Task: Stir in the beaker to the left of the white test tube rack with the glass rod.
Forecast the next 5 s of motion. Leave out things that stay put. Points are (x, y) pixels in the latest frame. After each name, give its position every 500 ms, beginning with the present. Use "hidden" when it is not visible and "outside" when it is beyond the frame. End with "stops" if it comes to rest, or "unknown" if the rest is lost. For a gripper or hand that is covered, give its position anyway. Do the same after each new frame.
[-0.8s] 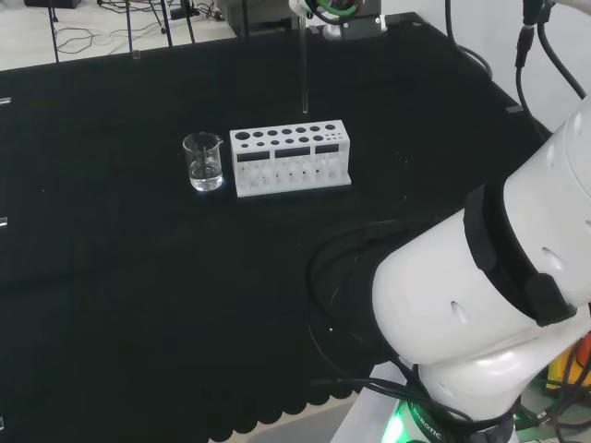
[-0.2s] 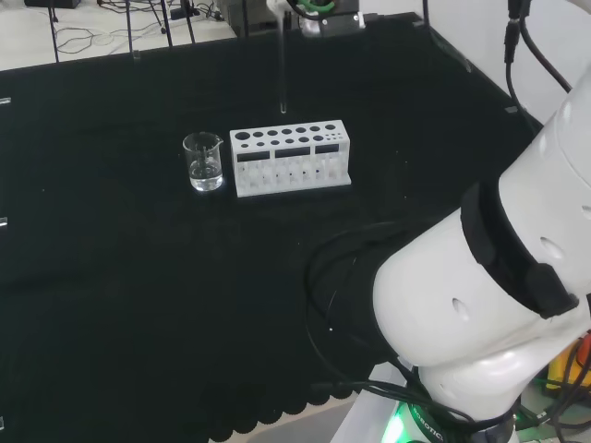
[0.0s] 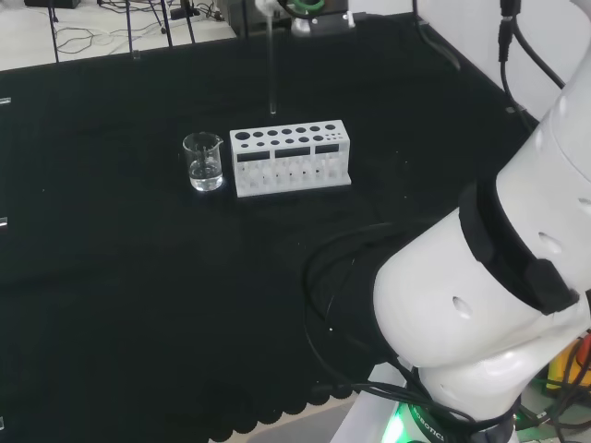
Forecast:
glass stirring rod: (271, 56) (234, 66) (203, 70) (199, 87) (197, 107) (196, 121) (198, 123) (200, 122) (201, 123) (195, 120) (203, 119)
robot's hand: outside (222, 10) (191, 12) (185, 29) (181, 53) (182, 75) (172, 75) (185, 72) (189, 74) (177, 69) (188, 68)

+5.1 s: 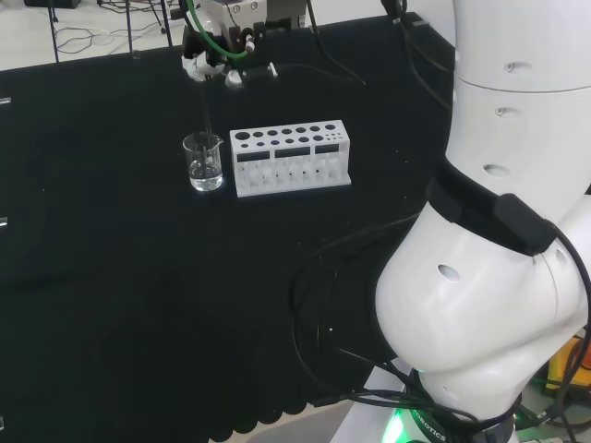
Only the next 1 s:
glass stirring rod: (206, 119) (199, 118) (192, 117)
robot's hand: (190, 68) (178, 72) (172, 71)

